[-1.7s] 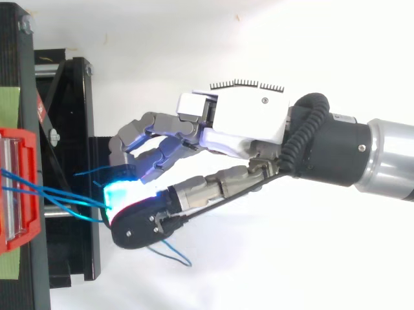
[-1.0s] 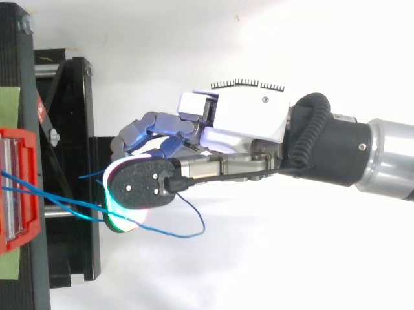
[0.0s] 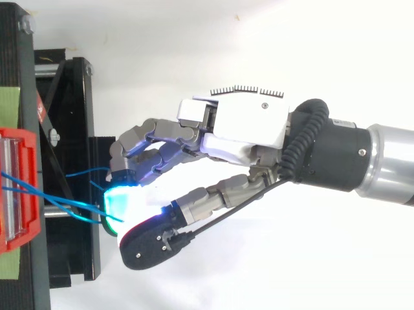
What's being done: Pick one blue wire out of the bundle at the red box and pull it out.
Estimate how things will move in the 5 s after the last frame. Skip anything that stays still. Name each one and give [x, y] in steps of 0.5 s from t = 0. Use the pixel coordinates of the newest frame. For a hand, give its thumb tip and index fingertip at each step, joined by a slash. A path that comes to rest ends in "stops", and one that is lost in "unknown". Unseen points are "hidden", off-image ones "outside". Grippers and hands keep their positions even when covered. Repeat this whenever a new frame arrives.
five-fingered robot hand: [122, 257]/[120, 234] [118, 250]/[118, 236] [114, 243]/[116, 237] [113, 234]/[116, 238] [125, 263]/[118, 238] [129, 270]/[120, 239] [125, 262]/[120, 238] [121, 258]/[119, 238] [110, 225]/[111, 235] [105, 175]/[113, 234] [121, 239]/[110, 234]

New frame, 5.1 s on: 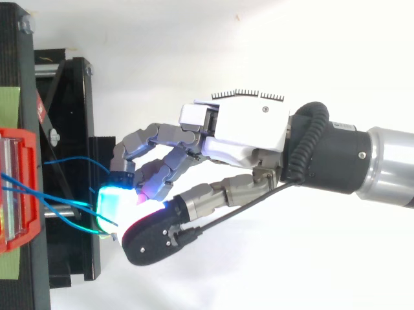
thin blue wire: [106, 220] [108, 217] [110, 217] [109, 216] [109, 216] [110, 216] [112, 214] [116, 195] [117, 185] stops
five-fingered robot hand: [124, 251]/[110, 234] [130, 264]/[118, 235] [128, 262]/[119, 236] [124, 255]/[117, 236] [124, 254]/[118, 236] [124, 254]/[120, 236] [131, 256]/[130, 236] [156, 242]/[158, 221] [166, 232]/[169, 212] stops

